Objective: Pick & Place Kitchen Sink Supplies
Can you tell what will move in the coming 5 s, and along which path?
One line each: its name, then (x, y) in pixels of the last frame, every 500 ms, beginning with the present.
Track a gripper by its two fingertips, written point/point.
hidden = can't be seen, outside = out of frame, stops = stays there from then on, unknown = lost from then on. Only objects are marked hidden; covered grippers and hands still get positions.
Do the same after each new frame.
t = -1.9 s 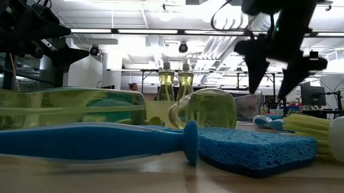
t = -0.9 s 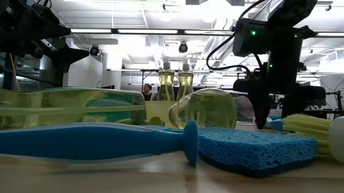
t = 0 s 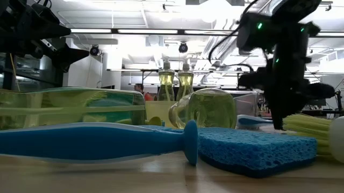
blue dish brush: (276, 125) (260, 99) (244, 72) (234, 56) (228, 58) (226, 69) (231, 70) (239, 72) (234, 94) (233, 100) (233, 100)
robot's right gripper: (279, 130)/(282, 130) (275, 107)/(278, 108) (228, 68)/(229, 71) (219, 43)/(220, 44) (225, 58)/(226, 59) (218, 74)/(219, 75) (221, 65)/(223, 66) (231, 80)/(233, 80) (223, 91)/(226, 91) (222, 83)/(226, 84) (236, 68)/(244, 71)

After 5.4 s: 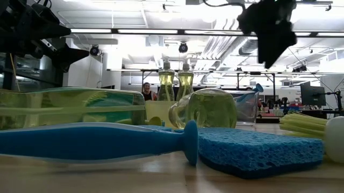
blue sponge: hidden hidden hidden hidden hidden (307, 97) (247, 69) (202, 48) (185, 40) (181, 37) (184, 38)
robot's right gripper: (261, 65)/(268, 69) (343, 91)/(330, 99) outside outside outside (295, 114)/(295, 114) (232, 67)/(232, 67) (202, 55)/(202, 55) (181, 36)/(181, 36) (186, 36)/(186, 36) (185, 37)/(185, 37)

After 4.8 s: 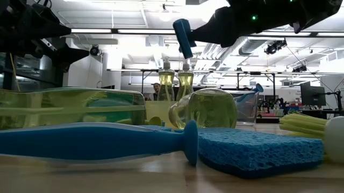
blue sponge: (184, 39) (184, 38) (180, 31) (173, 9) (178, 26) (181, 34) (181, 35) (181, 34) (180, 34) (177, 40) (173, 45)
robot's left gripper: (87, 55)/(69, 34) (91, 57)/(81, 39) (93, 47)/(78, 28) (108, 40)/(95, 22) (152, 47)/(157, 44) (165, 32)/(175, 30) (166, 32)/(177, 25) (170, 29)/(176, 24) (171, 28)/(175, 24) (172, 32)/(172, 32) (167, 39)/(167, 39)
robot's right gripper: (186, 37)/(186, 37) (185, 37)/(185, 37) (179, 31)/(179, 31) (170, 11)/(170, 11) (185, 34)/(185, 34) (187, 38)/(187, 38) (187, 38)/(187, 38) (186, 37)/(186, 37) (185, 36)/(185, 36) (184, 38)/(184, 38) (180, 39)/(189, 42)

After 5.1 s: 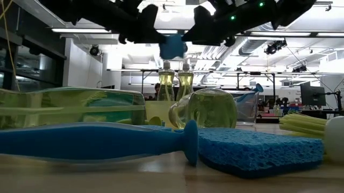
blue sponge: (173, 47) (156, 68) (140, 90) (139, 101) (139, 108) (139, 109) (139, 109) hidden hidden hidden hidden
robot's left gripper: (163, 41)/(163, 41) (138, 60)/(138, 60) (133, 85)/(133, 85) (138, 97)/(138, 97) (140, 104)/(140, 104) (139, 105)/(141, 105) (137, 106)/(145, 105) (139, 103)/(149, 101) (142, 97)/(151, 95) (140, 79)/(148, 76) (135, 73)/(143, 72)
robot's right gripper: (182, 39)/(192, 43) (189, 44)/(198, 49) (189, 45)/(198, 49) (189, 45)/(198, 49) (189, 45)/(198, 49) (189, 45)/(198, 49) (189, 45)/(198, 49) (190, 46)/(199, 50) (190, 47)/(198, 51) (191, 52)/(199, 56) (211, 55)/(208, 67)

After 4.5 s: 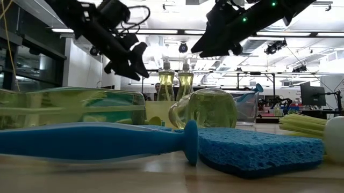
yellow-green dish brush: (327, 138) (327, 138) (327, 138) (327, 138) (327, 138) (327, 138) (326, 138) (325, 137) (321, 130) (301, 103) (286, 90)
robot's left gripper: (140, 79)/(148, 76) (135, 73)/(143, 72) (125, 72)/(132, 73) (117, 64)/(123, 64) (115, 44)/(113, 36) (113, 47)/(110, 39) stops
robot's right gripper: (191, 52)/(199, 56) (211, 55)/(208, 67) (302, 64)/(277, 84) outside/(334, 93) outside outside outside outside outside (286, 110)/(282, 109) (260, 94)/(258, 93)

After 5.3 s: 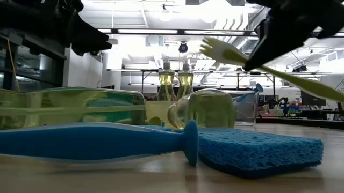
yellow-green dish brush: (275, 72) (249, 60) (233, 46) (239, 56) (239, 63) (239, 72) (241, 84) (241, 94) stops
robot's left gripper: (111, 44)/(108, 36) (104, 50)/(100, 43) (98, 49)/(93, 41) (97, 52)/(91, 44) (97, 52)/(91, 43) (97, 53)/(91, 44) (96, 55)/(91, 46) (96, 55)/(91, 46) (96, 56)/(91, 46) (96, 58)/(90, 49) (96, 59)/(90, 49)
robot's right gripper: (245, 69)/(244, 69) (221, 50)/(222, 50) (212, 36)/(213, 37) (218, 51)/(220, 52) (223, 63)/(225, 64) (220, 82)/(223, 82) (224, 92)/(227, 92) (220, 91)/(225, 92) (221, 82)/(227, 84) (227, 53)/(231, 55) (216, 35)/(219, 37)

